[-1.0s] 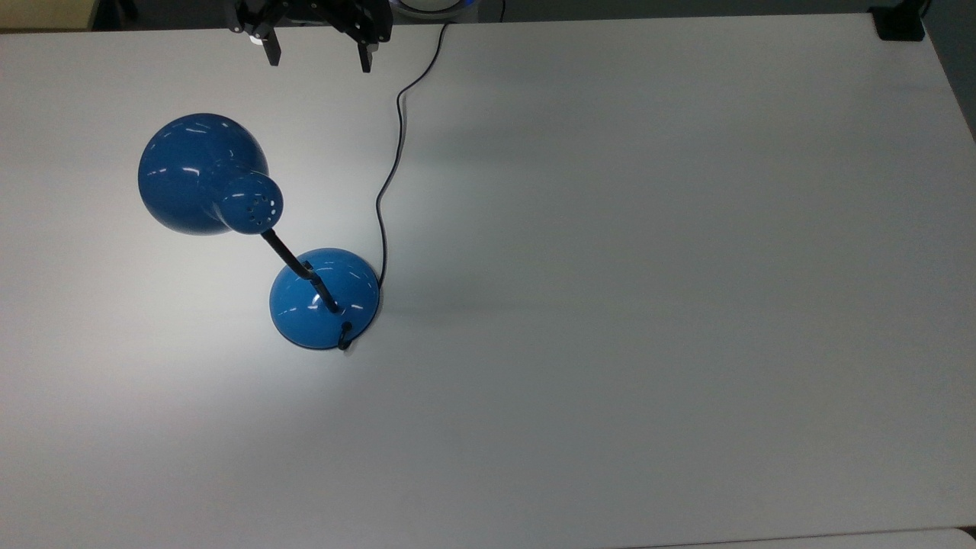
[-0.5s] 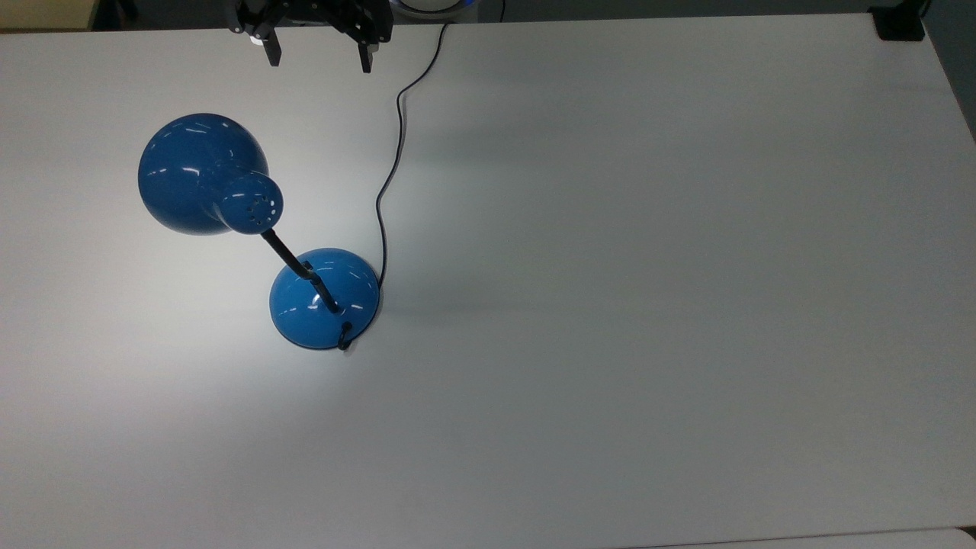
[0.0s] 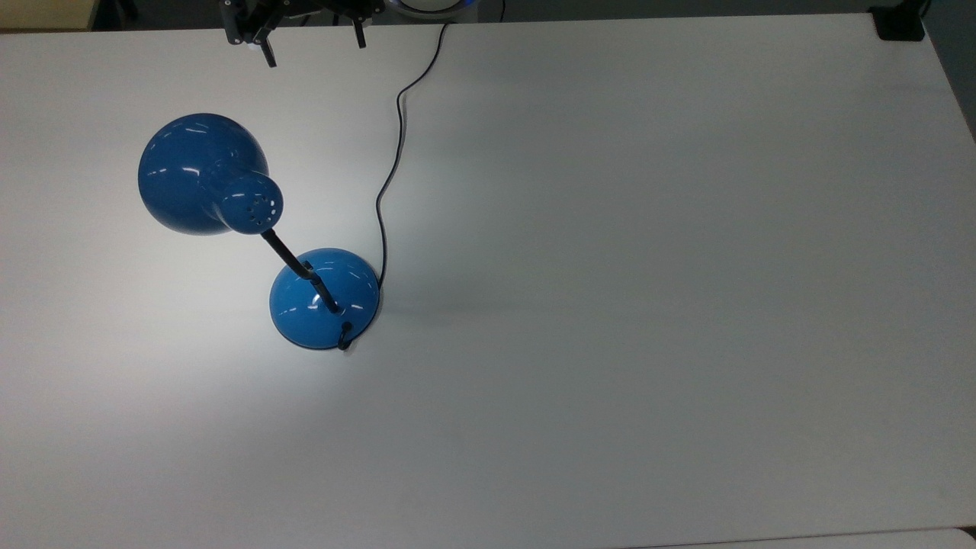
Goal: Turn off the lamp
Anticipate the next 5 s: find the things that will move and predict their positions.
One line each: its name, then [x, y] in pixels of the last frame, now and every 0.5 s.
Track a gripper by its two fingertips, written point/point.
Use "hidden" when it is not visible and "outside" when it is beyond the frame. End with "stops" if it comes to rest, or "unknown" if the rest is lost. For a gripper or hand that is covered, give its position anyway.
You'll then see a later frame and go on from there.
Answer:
gripper: [275, 60]/[356, 44] [291, 122]/[320, 115] [298, 197]/[298, 197] [292, 247]/[292, 247] [292, 262]/[292, 262] [294, 270]/[295, 270] [293, 270]/[293, 270] [294, 271]/[294, 271] [295, 271]/[296, 271] [299, 268]/[300, 268] [310, 256]/[311, 256]

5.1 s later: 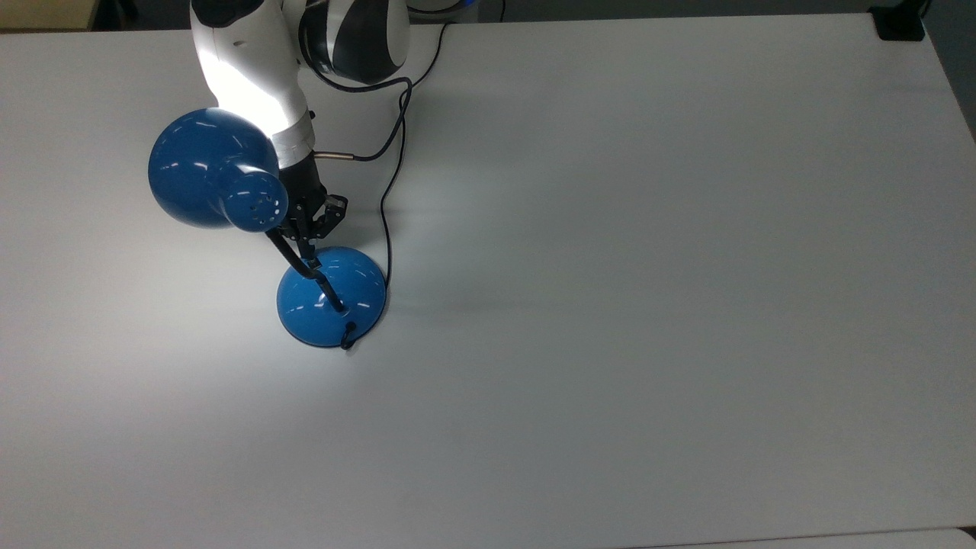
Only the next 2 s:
gripper: [310, 256]/[310, 256] [314, 257]/[314, 257] [317, 254]/[318, 254] [326, 185]/[327, 185] [281, 74]/[329, 65]

